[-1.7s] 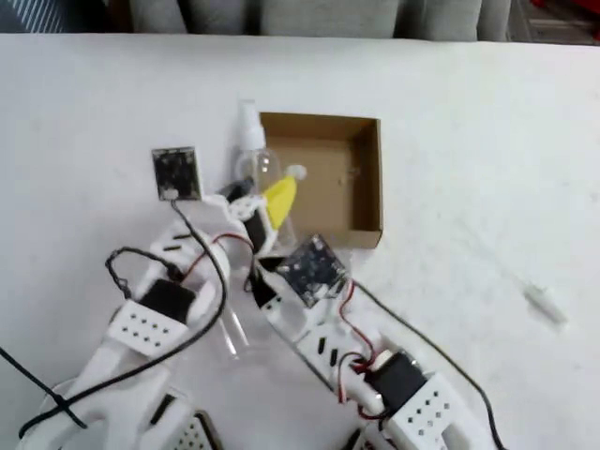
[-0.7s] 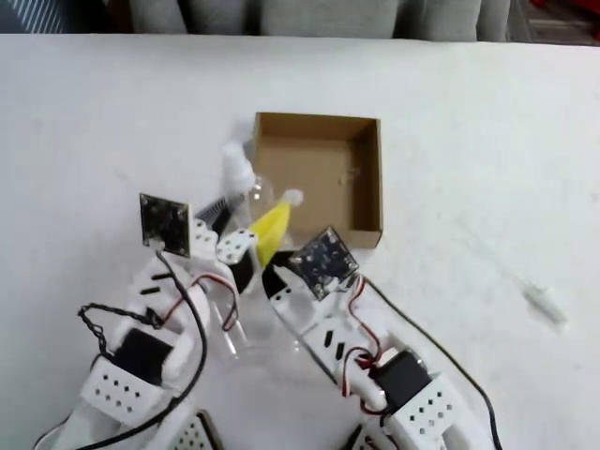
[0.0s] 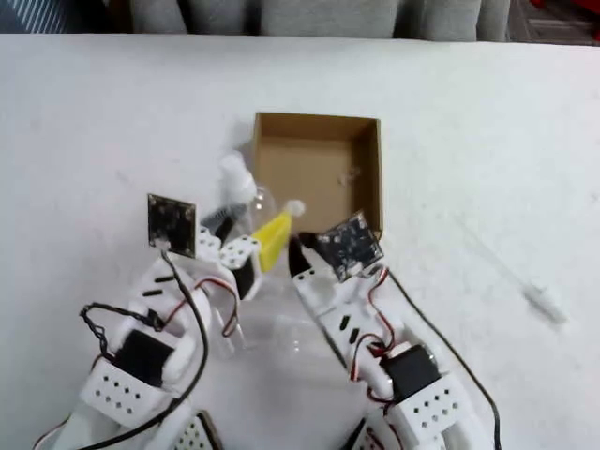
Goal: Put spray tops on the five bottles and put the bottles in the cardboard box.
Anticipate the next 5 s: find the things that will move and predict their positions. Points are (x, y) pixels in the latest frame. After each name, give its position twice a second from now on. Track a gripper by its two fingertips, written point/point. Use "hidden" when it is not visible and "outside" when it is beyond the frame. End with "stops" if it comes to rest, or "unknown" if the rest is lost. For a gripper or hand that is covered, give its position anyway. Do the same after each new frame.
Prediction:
clear bottle with spray top: (253, 210) (264, 170) (271, 133) (267, 111) (273, 113) (276, 116) (276, 116) (275, 116) (275, 118) stops
left gripper: (246, 205)/(295, 208) (258, 162)/(304, 165) (264, 124)/(307, 126) (255, 109)/(295, 108) (262, 111)/(300, 111) (266, 113)/(303, 114) (266, 114)/(304, 115) (262, 118)/(303, 119) (255, 129)/(300, 132) (247, 140)/(297, 145) (228, 174)/(283, 181)
right gripper: (292, 237)/(301, 235) (359, 238)/(367, 238) (413, 239)/(420, 241) (413, 239)/(421, 241) (413, 239)/(421, 241) (412, 241)/(419, 242) stops

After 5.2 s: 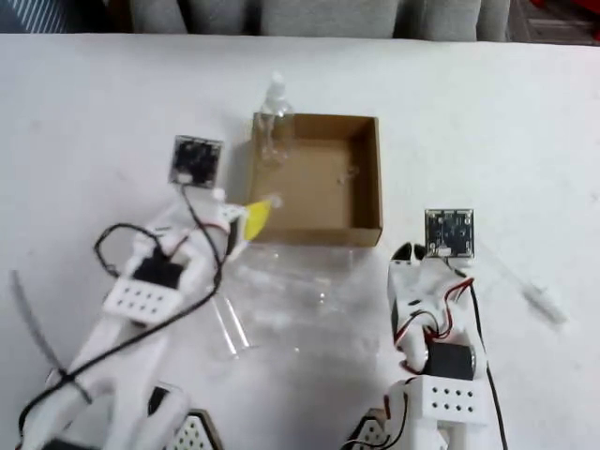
clear plastic bottle: (225, 311) (225, 311) (216, 316) (212, 316) (214, 295) (216, 292) (216, 290) (214, 290) (209, 292) stops
clear plastic bottle: (322, 351) (322, 351) (321, 353) (320, 369) (318, 393) stops
clear plastic bottle: (286, 294) (286, 294) (287, 295) (290, 301) (289, 307) (289, 307) (289, 307) (289, 307) (292, 309) stops
white spray top with tube: (294, 322) (294, 322) (293, 324) (289, 338) (289, 349) stops
left gripper: (217, 194)/(274, 202) (182, 277)/(247, 283) (191, 303)/(237, 304) (198, 300)/(236, 301) (193, 275)/(240, 274) (191, 276)/(250, 274) (190, 280)/(247, 277) (200, 279)/(243, 278) (204, 279)/(254, 284) (194, 277)/(263, 284) (189, 279)/(259, 286)

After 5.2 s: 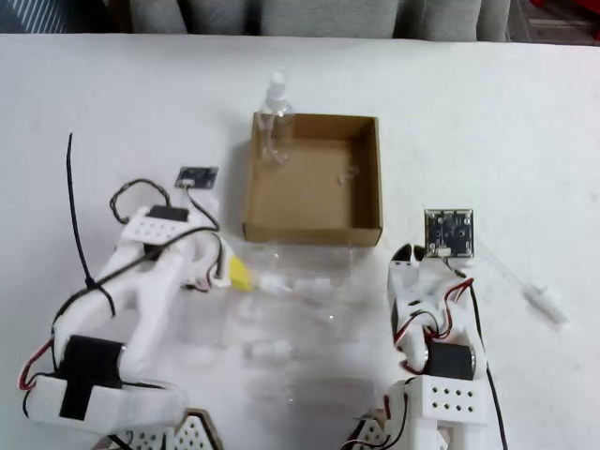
left gripper: (189, 281)/(256, 288) (202, 279)/(243, 283) (191, 271)/(239, 271) stops
right gripper: (410, 245)/(417, 246) (422, 248)/(432, 250) (480, 249)/(501, 255) (543, 292)/(576, 309) (560, 306)/(595, 328) (551, 291)/(586, 316) (549, 283)/(582, 308) (561, 289)/(591, 314) (572, 311)/(597, 339) (565, 338)/(597, 368) (565, 332)/(596, 361)

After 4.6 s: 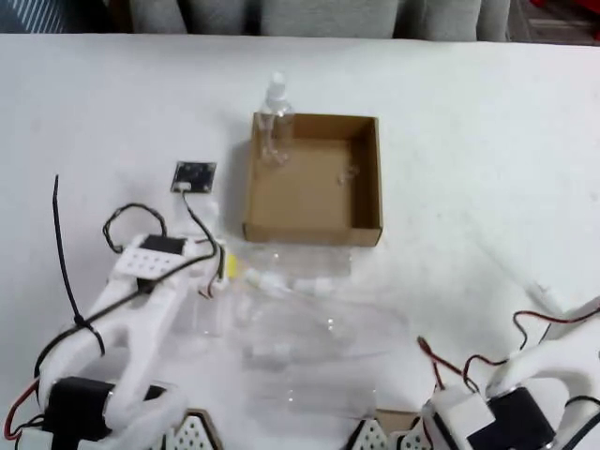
white spray top with tube: (531, 288) (531, 288) (532, 288) (537, 287) (547, 275) hidden hidden hidden hidden (465, 233) (466, 233)
right gripper: (562, 344)/(596, 374) (566, 328)/(596, 357) (569, 314)/(596, 342) (567, 302)/(595, 329) (572, 284)/(598, 308) (558, 257)/(585, 279) (538, 229)/(567, 249) (522, 224)/(553, 242) (506, 234)/(542, 251) (491, 245)/(530, 260) (487, 271)/(530, 285)

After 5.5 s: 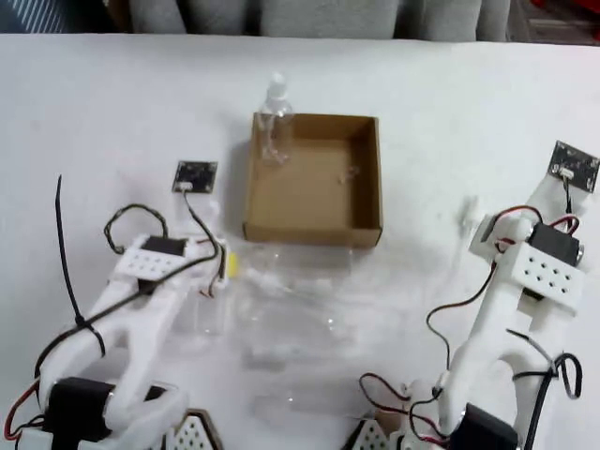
clear plastic bottle: (208, 284) (208, 284) (208, 284) (208, 284) (208, 284) (208, 284) (208, 284) (207, 277) (210, 245) (241, 235) (262, 242)
white spray top with tube: (466, 233) (466, 233) (466, 233) (466, 233) (467, 233) (468, 233) (477, 231) hidden (472, 264) (484, 152) (444, 115)
left gripper: (191, 269)/(240, 268) (191, 269)/(240, 268) (191, 269)/(240, 268) (191, 269)/(240, 268) (191, 269)/(240, 268) (191, 269)/(240, 268) (191, 269)/(240, 268) (190, 259)/(240, 259) (191, 220)/(250, 220) (219, 211)/(293, 221) (243, 217)/(316, 233)
right gripper: (486, 257)/(525, 272) (478, 234)/(515, 249) (471, 212)/(505, 227) (467, 209)/(500, 222) (464, 210)/(495, 222) (461, 212)/(490, 222) (466, 215)/(488, 222) (465, 225)/(489, 232) (463, 237)/(492, 242) (468, 130)/(504, 135) (421, 96)/(466, 98)

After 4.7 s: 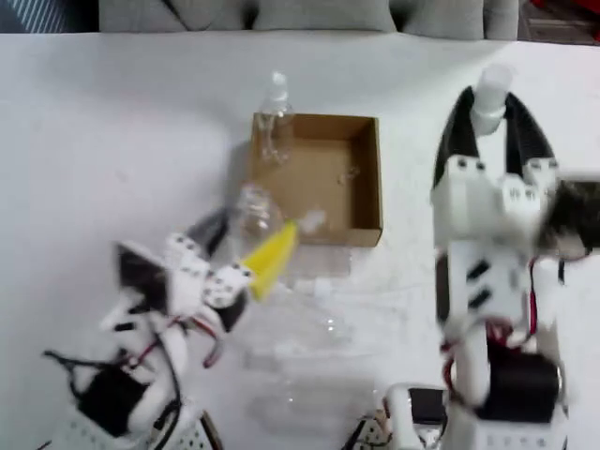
clear plastic bottle: (254, 231) (267, 249) (273, 258) (276, 262) (276, 262) (273, 263) stops
white spray top with tube: (489, 107) (413, 120) (316, 107) (292, 105) (294, 118) (288, 145) (281, 172) (276, 197) (277, 209) (279, 219) (280, 218)
clear plastic bottle: (317, 397) (311, 404) (306, 410) (304, 413) (303, 415) (302, 418) (301, 420) (301, 422) stops
left gripper: (231, 208)/(310, 221) (251, 223)/(320, 240) (260, 229)/(323, 248) (263, 236)/(321, 255) (263, 236)/(322, 256) (261, 236)/(317, 259) (259, 236)/(312, 261) (257, 236)/(307, 264) stops
right gripper: (470, 87)/(509, 93) (389, 101)/(438, 101) (291, 86)/(333, 80) (269, 88)/(306, 81) (271, 103)/(308, 94) (266, 133)/(301, 124) (262, 162)/(294, 154) (258, 189)/(289, 181) (260, 204)/(290, 195) (261, 215)/(291, 206) (262, 214)/(292, 204)

